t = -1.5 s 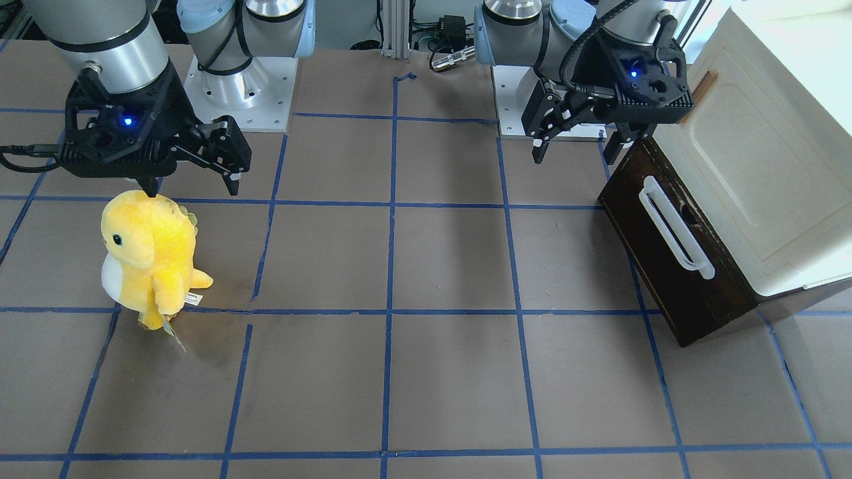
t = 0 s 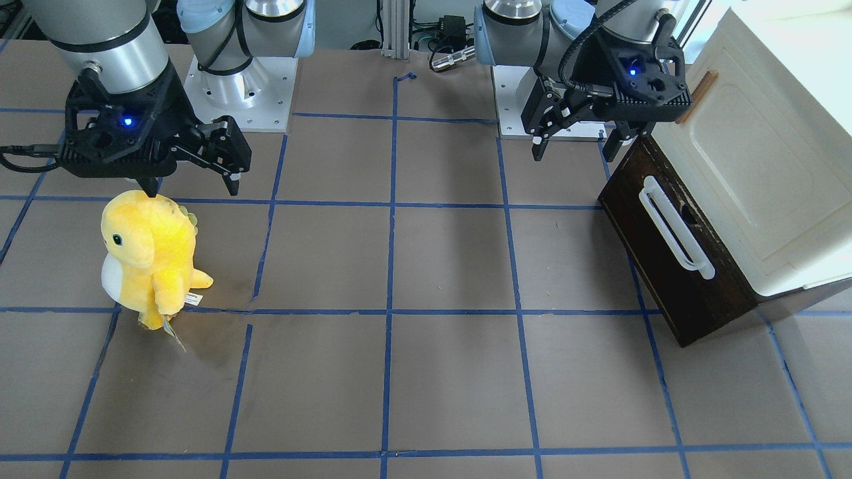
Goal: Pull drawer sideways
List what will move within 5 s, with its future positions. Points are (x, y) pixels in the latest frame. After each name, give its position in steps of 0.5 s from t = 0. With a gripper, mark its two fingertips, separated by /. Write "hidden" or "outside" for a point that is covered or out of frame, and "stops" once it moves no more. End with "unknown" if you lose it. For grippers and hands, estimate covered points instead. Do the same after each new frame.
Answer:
robot's left gripper: (603, 157)/(538, 157) (605, 163)/(542, 165) (614, 193)/(554, 204) (644, 204)/(590, 220) (645, 205)/(601, 223) (653, 207)/(615, 227) (668, 212)/(634, 232) (677, 209)/(644, 228) (681, 209)/(652, 224) (674, 216)/(665, 221) (672, 216)/(663, 221)

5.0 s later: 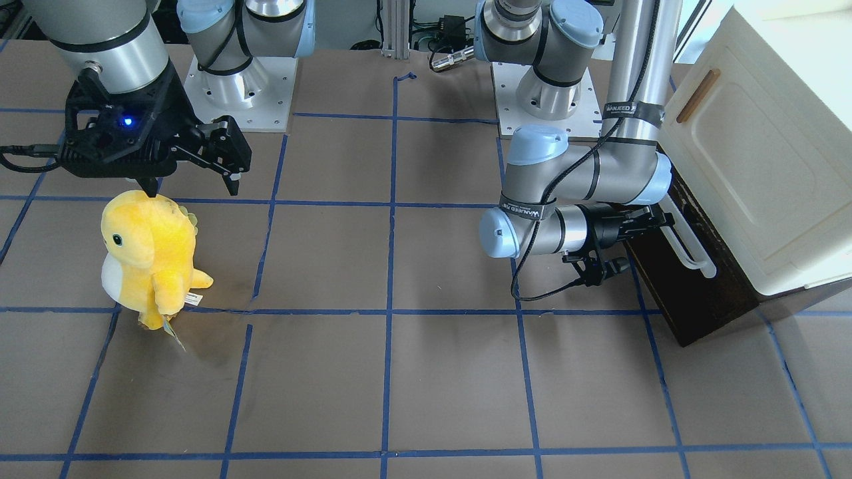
dark brown drawer with white handle: (733, 225) (730, 226) (726, 227) (721, 228) (712, 230) (705, 231) (700, 232) (695, 233) (692, 234) (686, 235) (679, 237)
robot's left gripper: (672, 216)/(663, 221) (670, 218)/(662, 222) (665, 220)/(657, 224) (658, 221)/(650, 225) (649, 222)/(642, 226) (641, 223)/(633, 228) (636, 224)/(628, 229) (631, 226)/(624, 230) (627, 226)/(619, 231) (623, 228)/(616, 232) (615, 229)/(608, 233)

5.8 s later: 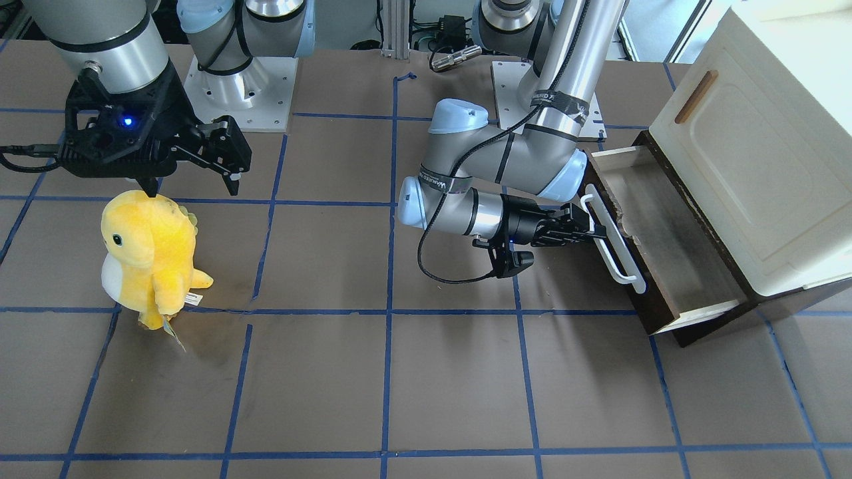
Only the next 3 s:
robot's left gripper: (606, 231)/(599, 236) (610, 224)/(586, 239) (590, 206)/(545, 226) (571, 182)/(511, 192) (590, 160)/(528, 165) stops

